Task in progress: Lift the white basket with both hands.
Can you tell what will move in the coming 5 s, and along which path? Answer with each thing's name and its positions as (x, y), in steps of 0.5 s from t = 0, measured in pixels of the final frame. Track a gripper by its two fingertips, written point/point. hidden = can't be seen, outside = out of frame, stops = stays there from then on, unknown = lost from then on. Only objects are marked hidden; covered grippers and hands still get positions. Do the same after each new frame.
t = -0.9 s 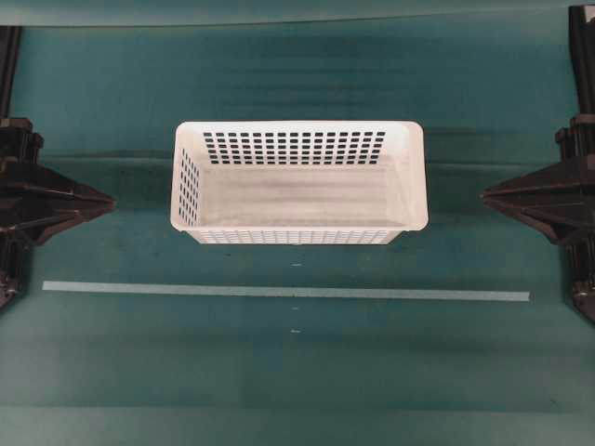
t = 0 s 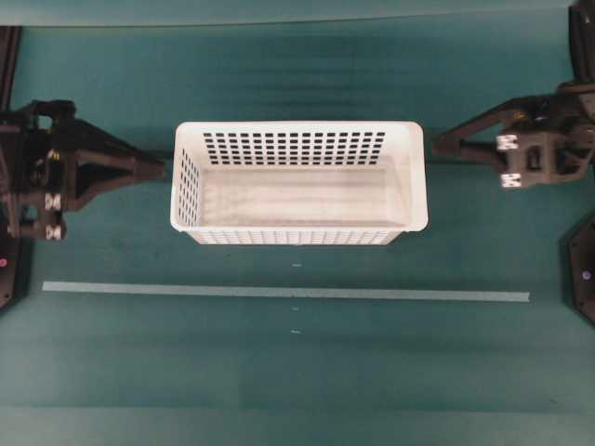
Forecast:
robot's left gripper: (163, 168)/(163, 168) (163, 152)/(163, 152) (144, 160)/(144, 160) (139, 162)/(153, 163) (141, 169)/(193, 170) (171, 182)/(224, 184) (180, 197)/(233, 201) (183, 199)/(233, 203) (207, 202)/(212, 203) (207, 201)/(212, 202) (205, 195)/(210, 195)
robot's right gripper: (433, 144)/(433, 144) (434, 151)/(434, 151) (461, 140)/(462, 140) (432, 153)/(448, 151) (384, 155)/(446, 153) (383, 171)/(444, 172) (370, 186)/(429, 186) (372, 187)/(427, 188) (393, 190)/(403, 191) stops

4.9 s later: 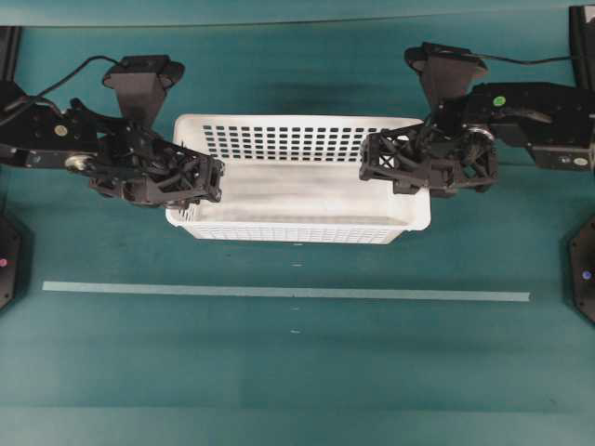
white perforated plastic basket: (298, 178) (295, 188) (294, 220) (298, 250) (300, 269) (297, 272) stops
robot's left gripper: (205, 195)/(210, 196) (200, 202)/(205, 202) (198, 242)/(204, 242) (203, 276)/(208, 277) (204, 287)/(209, 287) (202, 290)/(207, 290) (202, 290)/(207, 291) (200, 289)/(204, 290) (195, 288)/(215, 292) (183, 286)/(229, 294) (181, 275)/(232, 281)
robot's right gripper: (394, 187)/(404, 188) (392, 198)/(402, 198) (392, 234)/(402, 234) (397, 270)/(408, 269) (398, 283)/(408, 283) (394, 286)/(404, 285) (396, 286)/(407, 286) (389, 288)/(410, 287) (382, 284)/(426, 281) (381, 277)/(427, 274) (379, 265)/(438, 259)

